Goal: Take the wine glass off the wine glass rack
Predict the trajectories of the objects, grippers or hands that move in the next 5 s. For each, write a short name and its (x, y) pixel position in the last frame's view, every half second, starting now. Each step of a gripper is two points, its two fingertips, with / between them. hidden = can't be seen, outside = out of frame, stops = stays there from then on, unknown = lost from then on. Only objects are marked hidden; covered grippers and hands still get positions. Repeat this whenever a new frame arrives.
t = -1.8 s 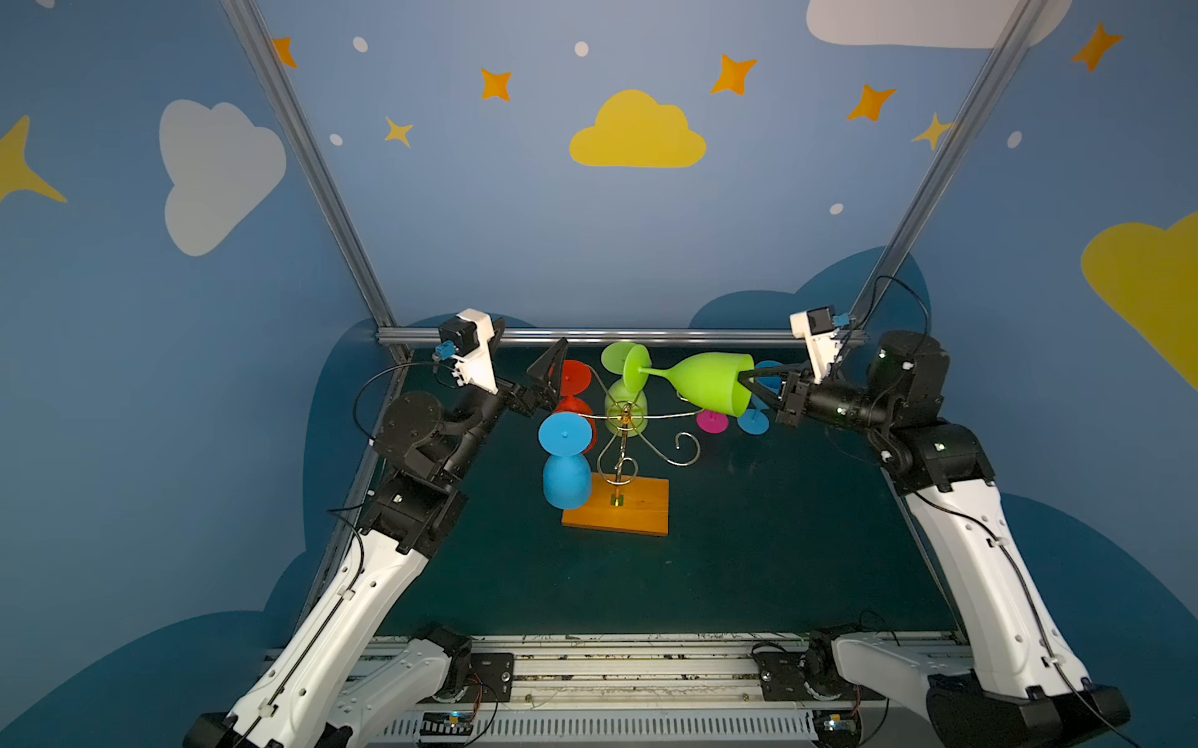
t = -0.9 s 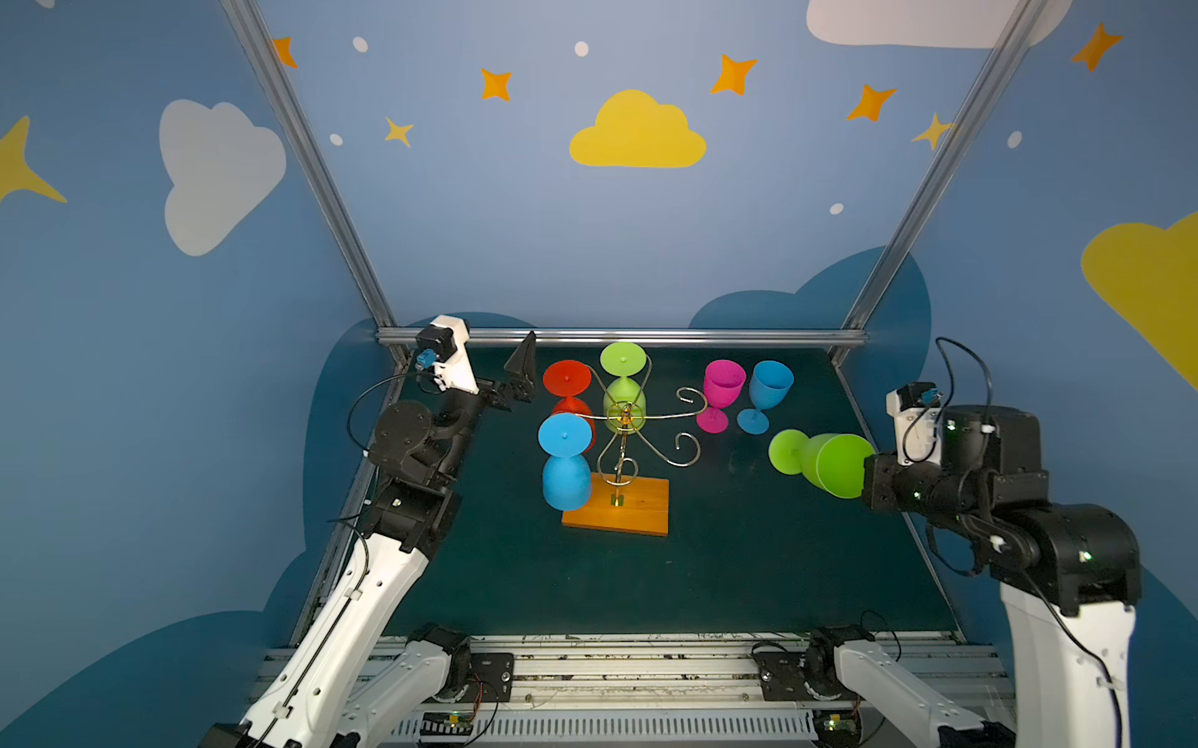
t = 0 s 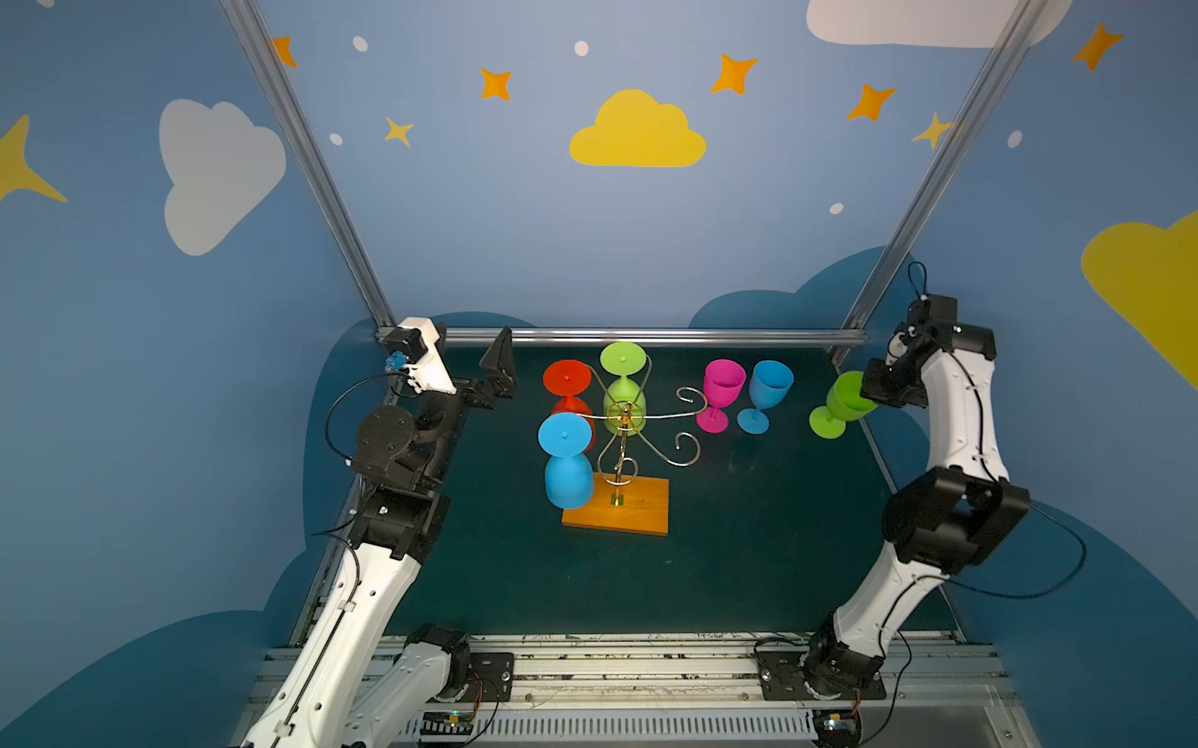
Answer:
green plastic wine glass: (844, 402) (818, 406) (813, 404) stops
blue plastic wine glass: (567, 462) (567, 462) (567, 462) (567, 462) (567, 462) (567, 462) (567, 462) (570, 461) (567, 454) (559, 443) (555, 436)
robot's left gripper: (446, 325)/(506, 329) (440, 334)/(500, 338) (433, 360)/(493, 361) (425, 373)/(480, 366) (466, 394)/(491, 383) (509, 433)/(520, 424) (533, 447)/(542, 440) (547, 442)/(553, 438) (549, 438)/(550, 437) (548, 432)/(548, 432) (543, 426)/(543, 426)
robot's right gripper: (874, 400)/(874, 400) (845, 399)/(845, 399) (833, 399)/(833, 399) (829, 374)/(847, 379) (826, 368)/(854, 379) (793, 394)/(818, 401) (779, 398)/(804, 402) stops

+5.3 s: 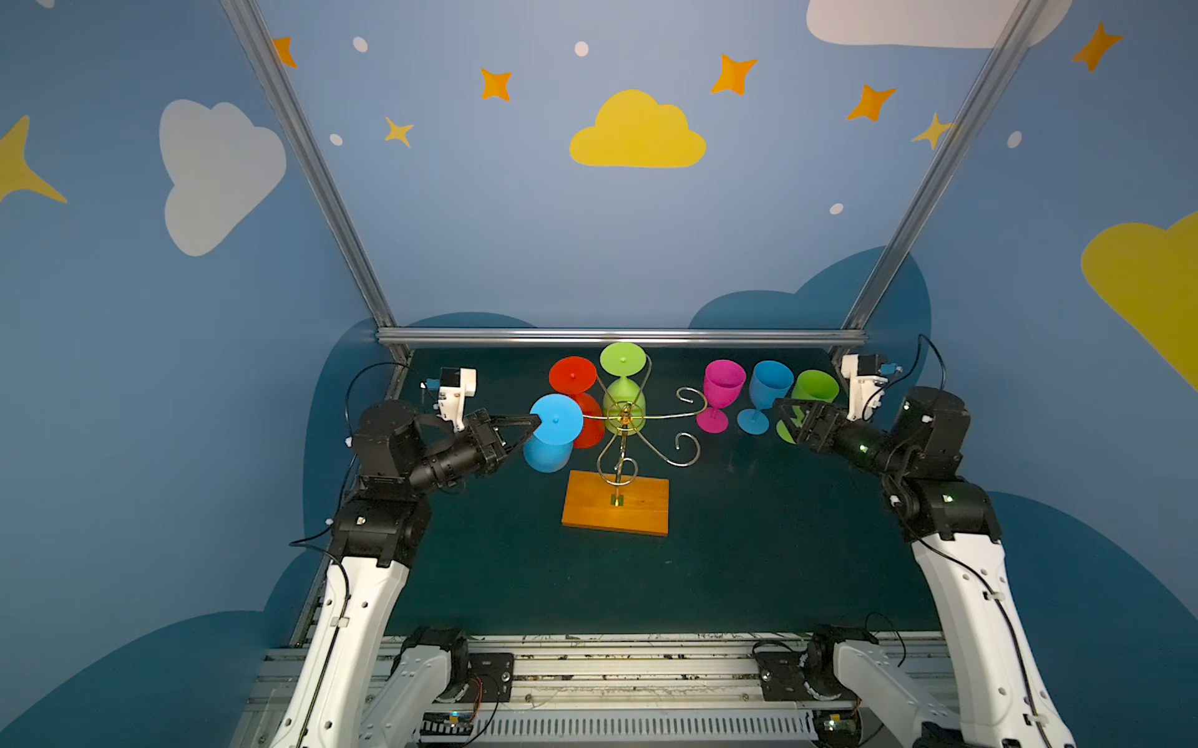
blue plastic wine glass: (552, 432) (556, 425) (564, 424) (574, 435) (568, 448) (550, 456) (512, 437) (493, 351) (560, 278) (671, 292) (702, 310)
robot's left gripper: (539, 421)/(539, 421) (539, 410)/(539, 410) (552, 409)/(552, 409) (558, 421)/(558, 421) (559, 442)/(559, 442) (539, 448)/(539, 448) (502, 445)/(502, 445) (445, 333)/(445, 332) (525, 258)/(525, 258) (641, 275)/(641, 275) (667, 288)/(667, 288)
robot's right gripper: (776, 402)/(800, 405) (778, 403)/(802, 406) (778, 405)/(802, 407) (778, 405)/(802, 407) (778, 405)/(802, 408) (776, 407)/(800, 409) (775, 408)/(800, 410) (780, 407)/(806, 405) (777, 372)/(803, 357) (745, 369)/(779, 325) (705, 370)/(738, 318)

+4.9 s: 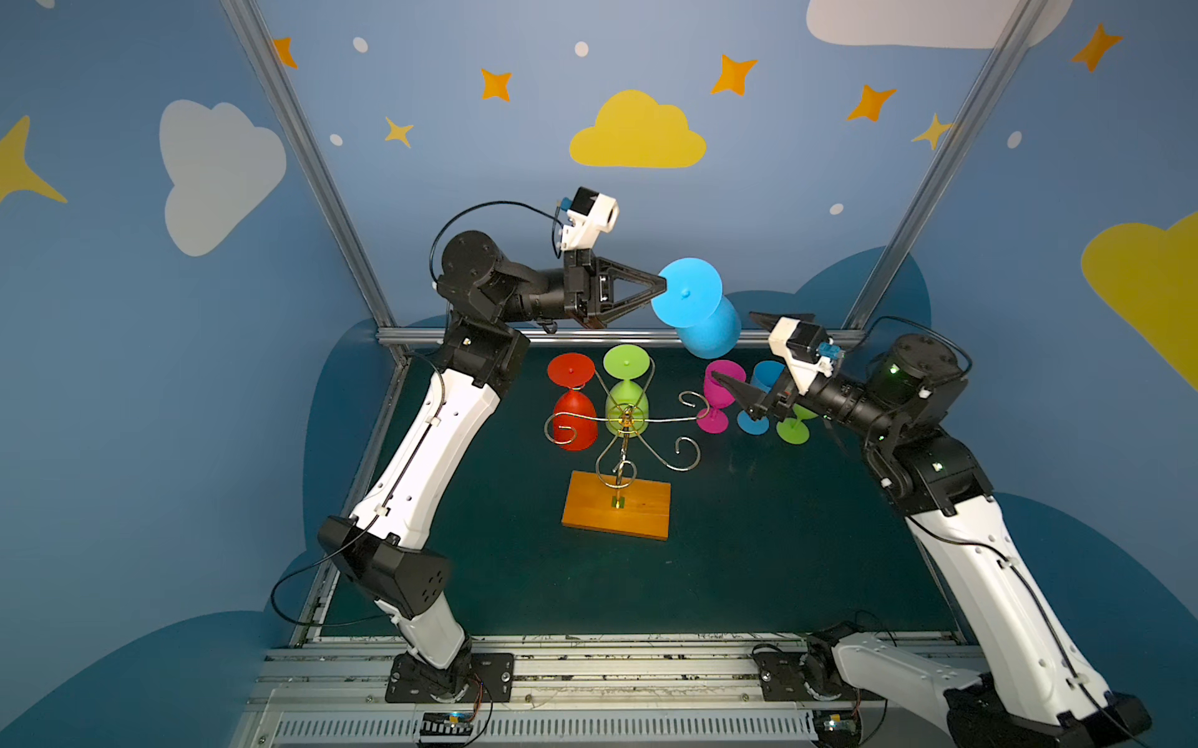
blue plastic wine glass: (700, 309) (706, 314) (708, 318) (713, 319) (741, 328) (769, 351) (757, 360) (736, 370) (732, 374) (735, 370) (724, 355)
robot's left gripper: (663, 286)/(663, 286) (672, 292)/(672, 292) (674, 296)/(674, 296) (674, 293)/(673, 293) (671, 296)/(671, 286) (657, 293)/(671, 311) (684, 306)/(696, 336) (697, 315)/(703, 335) (696, 322)/(697, 323) (677, 321)/(677, 321) (653, 314)/(654, 314)
robot's right gripper: (715, 371)/(749, 319) (697, 357)/(732, 306) (689, 351)/(723, 303) (693, 351)/(721, 311) (718, 365)/(751, 329) (748, 394)/(784, 370) (736, 396)/(770, 374) (716, 409)/(746, 386) (711, 412)/(742, 390) (746, 389)/(783, 363) (804, 396)/(827, 382)

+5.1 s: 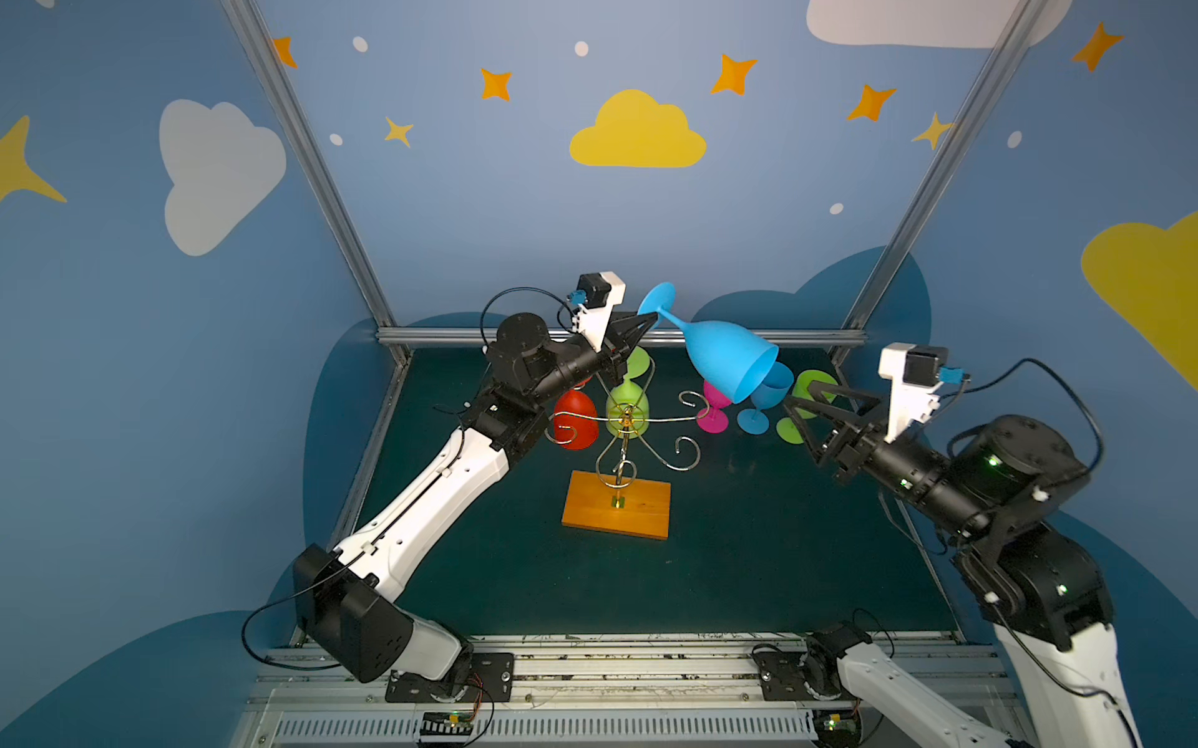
blue plastic wine glass: (721, 352) (721, 353) (765, 379) (809, 404) (764, 458) (741, 449) (732, 436) stops
robot's left gripper: (653, 314)/(654, 314) (654, 316)/(654, 316) (622, 294)/(653, 317) (504, 293)/(537, 292) (488, 346)/(509, 335) (497, 361)/(515, 351) (500, 363)/(518, 353) (510, 362)/(523, 352) (536, 363)/(545, 354) (555, 373)/(562, 367) (559, 373)/(562, 369)
robot's right gripper: (787, 397)/(808, 385) (753, 361)/(762, 358) (775, 351)/(775, 351) (847, 408)/(848, 408) (795, 452)/(795, 452) (765, 444)/(766, 444) (752, 431)/(756, 430) (757, 395)/(789, 395) (785, 395)/(824, 396) stops

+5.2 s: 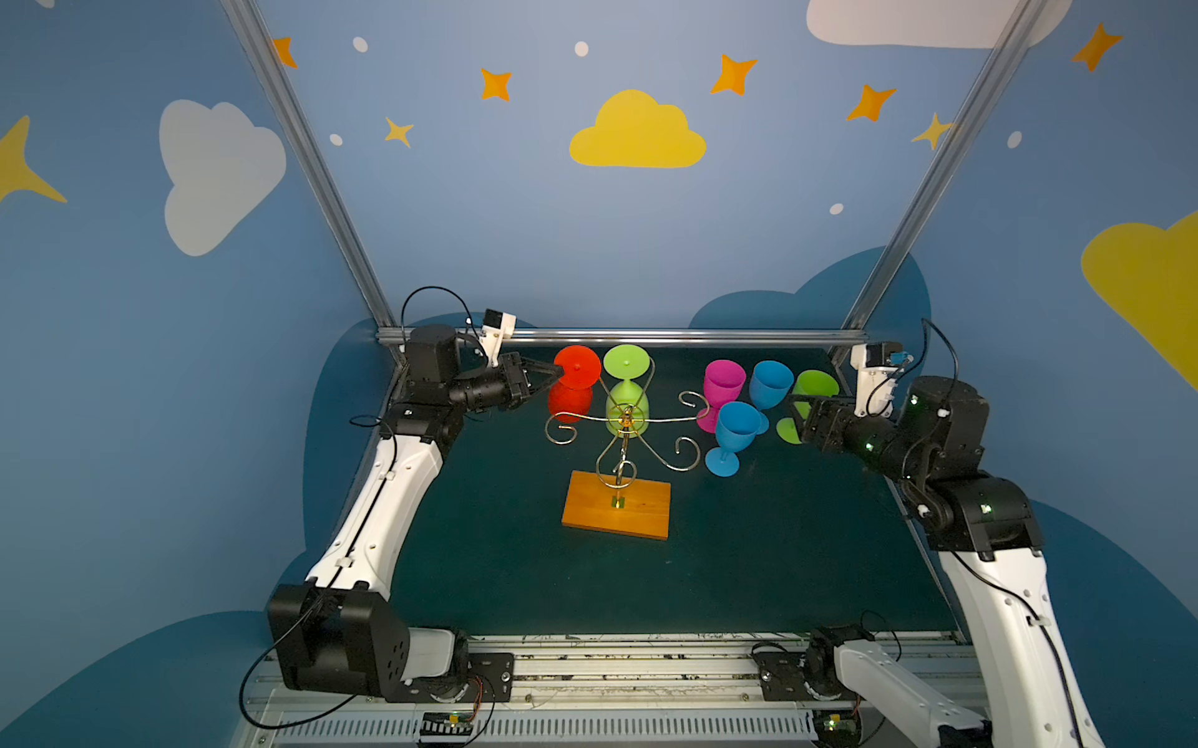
red plastic wine glass: (573, 383) (577, 374) (575, 374) (587, 374) (581, 388) (553, 362) (515, 307) (610, 294) (680, 297) (706, 314) (709, 320)
robot's left gripper: (561, 372)/(562, 371) (560, 364)/(560, 364) (556, 359)/(556, 359) (571, 357)/(571, 357) (564, 381)/(564, 381) (532, 378)/(532, 378) (492, 303)/(492, 303) (572, 252)/(572, 251) (652, 272)/(652, 272) (670, 289)/(670, 289) (674, 294)/(674, 294)
robot's right gripper: (790, 398)/(828, 399) (791, 399)/(830, 400) (793, 399)/(833, 401) (797, 402)/(836, 402) (798, 402)/(837, 403) (796, 405)/(834, 405) (783, 399)/(819, 390) (752, 365)/(784, 341) (714, 373)/(747, 327) (702, 358)/(738, 311) (692, 351)/(725, 309)

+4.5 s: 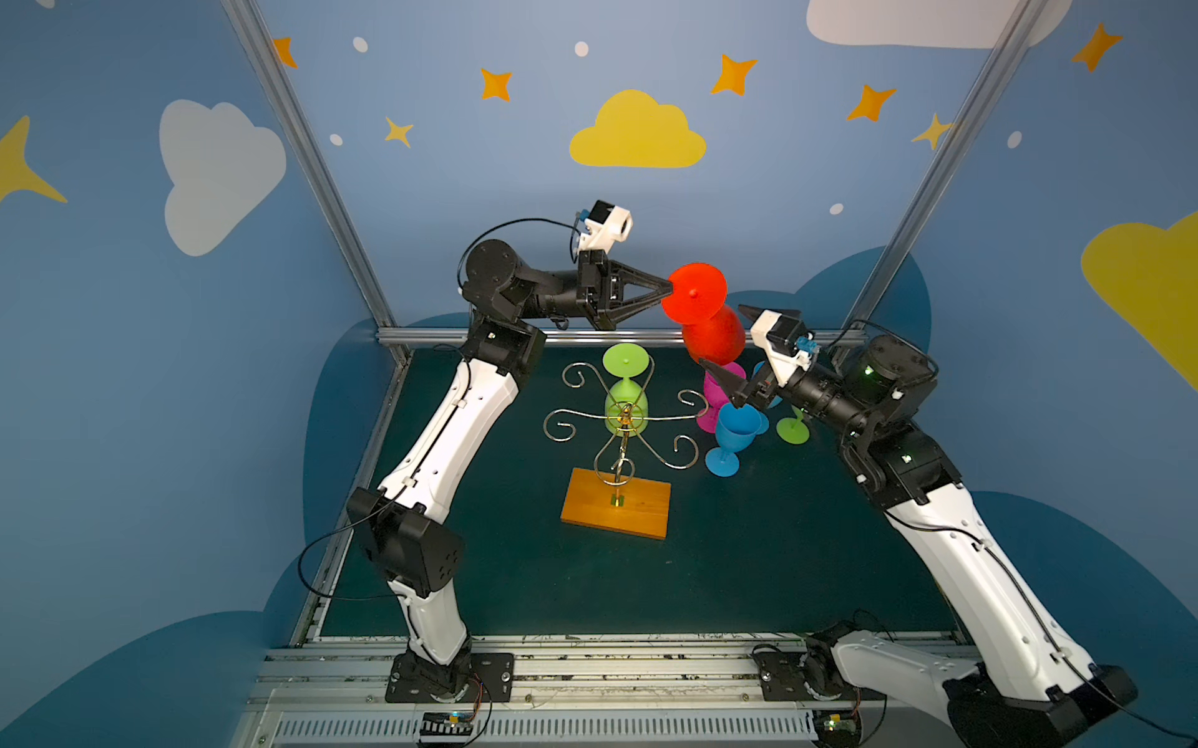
red plastic wine glass: (706, 314) (709, 320) (720, 320) (762, 347) (761, 359) (733, 368) (719, 374) (717, 372) stops
robot's left gripper: (670, 289)/(670, 289) (674, 294)/(674, 294) (673, 297)/(672, 293) (652, 293)/(658, 295) (668, 313)/(678, 336) (679, 316)/(688, 342) (683, 321)/(687, 335) (675, 323)/(676, 325) (666, 320)/(666, 321) (651, 318)/(651, 318) (655, 325)/(655, 325)
robot's right gripper: (702, 358)/(738, 311) (692, 351)/(726, 309) (696, 351)/(724, 318) (744, 378)/(779, 354) (747, 393)/(781, 373) (716, 405)/(744, 384) (699, 412)/(726, 391) (698, 407)/(731, 385) (734, 400)/(764, 371) (762, 406)/(793, 377) (752, 376)/(771, 364)

